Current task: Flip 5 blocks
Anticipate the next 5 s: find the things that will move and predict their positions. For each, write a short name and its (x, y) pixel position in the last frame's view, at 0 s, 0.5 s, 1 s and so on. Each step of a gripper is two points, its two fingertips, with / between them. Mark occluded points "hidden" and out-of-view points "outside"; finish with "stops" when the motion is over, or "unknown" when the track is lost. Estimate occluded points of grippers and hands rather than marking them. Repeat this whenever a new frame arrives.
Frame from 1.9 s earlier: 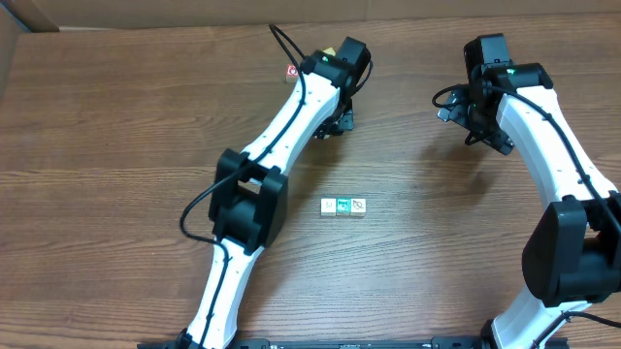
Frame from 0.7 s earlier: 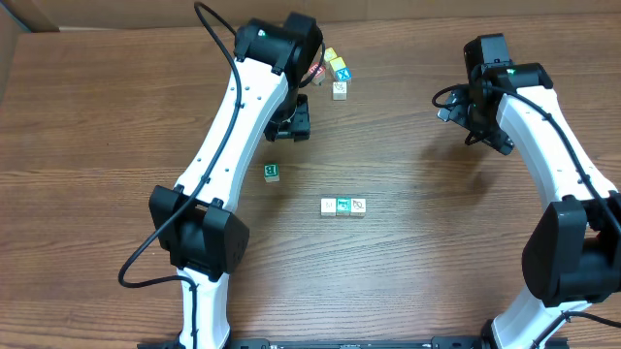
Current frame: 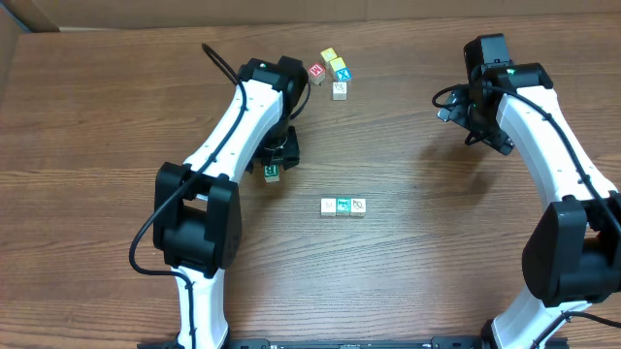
robot's left gripper: (255, 172)/(282, 169) (258, 173)/(284, 169) (260, 177)/(285, 172) (258, 171)/(277, 166) (259, 174)/(279, 170) (261, 173)/(279, 170) (264, 172)/(279, 170) (266, 176)/(278, 174) (265, 180)/(277, 178) (263, 176)/(276, 174) (264, 172)/(274, 170)

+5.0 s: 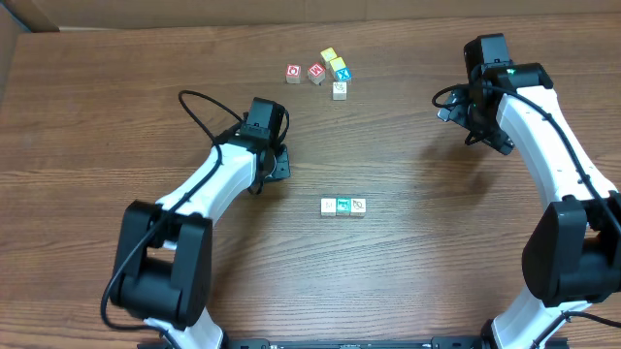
robot's left gripper: (264, 172)/(274, 170) (273, 186)/(282, 185) (305, 207)/(314, 207) (299, 210)/(310, 209) (295, 212)/(299, 212) (288, 234)/(288, 233) (294, 243)/(294, 243) (302, 231)/(302, 231) (302, 229)/(302, 229) (297, 213)/(297, 213) (293, 220)/(293, 220)

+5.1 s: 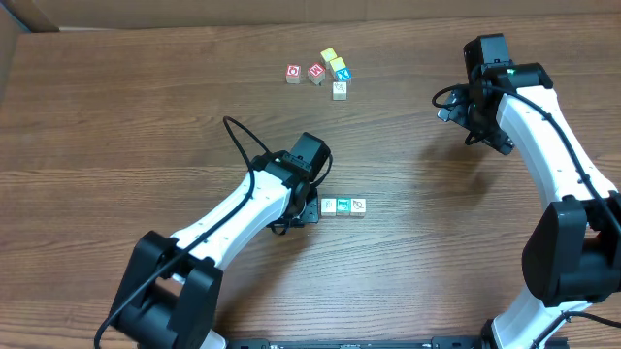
robot's left gripper: (293, 220)/(293, 220) (287, 216)/(287, 216) (296, 215)/(297, 215) (299, 210)/(300, 210) (301, 205)/(302, 205) (298, 212)/(298, 212) (309, 222)/(309, 222) (310, 221)/(310, 221) (308, 228)/(308, 228) (308, 208)/(308, 208) (290, 205)/(290, 205)

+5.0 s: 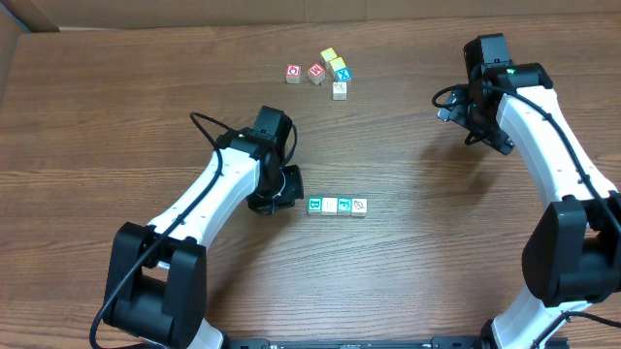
robot's left gripper: (290, 205)/(290, 205) (290, 206)/(290, 206) (287, 206)/(287, 206) (285, 211)/(285, 211) (273, 202)/(274, 202) (277, 194)/(277, 194) (280, 199)/(280, 199) (286, 199)/(287, 199) (290, 202)/(291, 202) (293, 208)/(293, 208) (295, 206)/(295, 206)
robot's right gripper: (455, 116)/(497, 140) (449, 154)/(449, 154) (406, 188)/(406, 188) (379, 202)/(379, 202) (394, 194)/(394, 194) (388, 199)/(388, 199) (386, 202)/(386, 202) (384, 205)/(384, 205) (382, 206)/(382, 206) (381, 205)/(381, 205) (375, 200)/(375, 200)

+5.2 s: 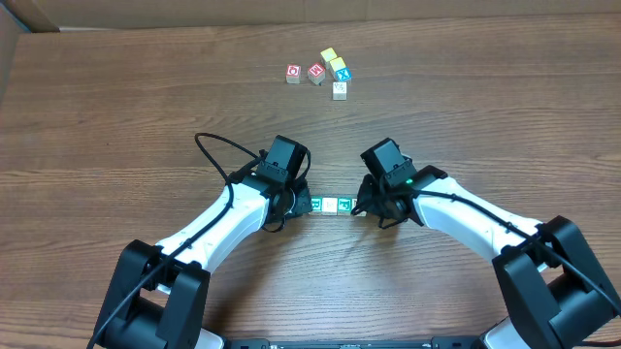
green letter B block: (314, 206) (314, 206) (314, 206) (314, 206) (314, 206) (314, 206) (314, 206) (313, 206) (314, 201) (314, 197) (315, 177)
white picture block: (330, 207) (330, 207) (330, 207) (330, 207) (330, 207) (330, 207) (330, 207) (328, 207) (329, 203) (328, 200) (326, 190)
robot's right gripper: (371, 202)/(371, 202) (370, 203)/(370, 203) (371, 205)/(371, 205) (371, 206)/(371, 206) (371, 206)/(371, 206) (371, 206)/(371, 206) (371, 206)/(371, 206) (367, 208)/(367, 208) (368, 207)/(368, 207) (367, 208)/(367, 208) (363, 212)/(363, 212)

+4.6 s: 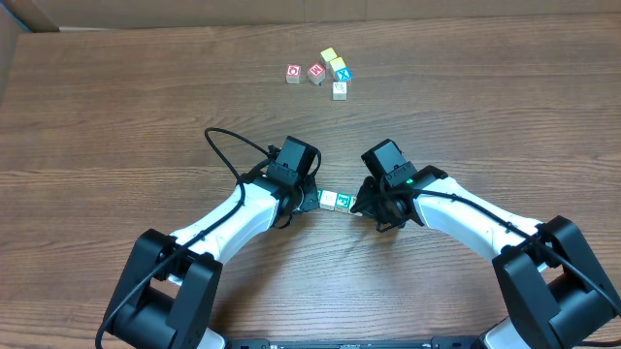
green letter B block: (314, 197) (315, 174) (314, 169) (315, 170) (315, 170) (316, 175) (316, 181) stops
robot's left gripper: (302, 200)/(302, 199) (303, 196)/(303, 196) (307, 195)/(307, 195) (294, 147)/(294, 147) (301, 158)/(301, 158) (311, 156)/(311, 156) (313, 168)/(313, 168) (311, 175)/(311, 175) (302, 178)/(302, 178) (305, 185)/(305, 185) (303, 185)/(303, 185)
robot's right gripper: (366, 209)/(366, 209) (361, 212)/(361, 212) (354, 223)/(354, 223) (360, 223)/(360, 223) (364, 222)/(364, 222) (364, 221)/(364, 221) (364, 222)/(364, 222) (363, 222)/(363, 222) (363, 222)/(363, 222) (363, 222)/(363, 222) (374, 222)/(374, 222)

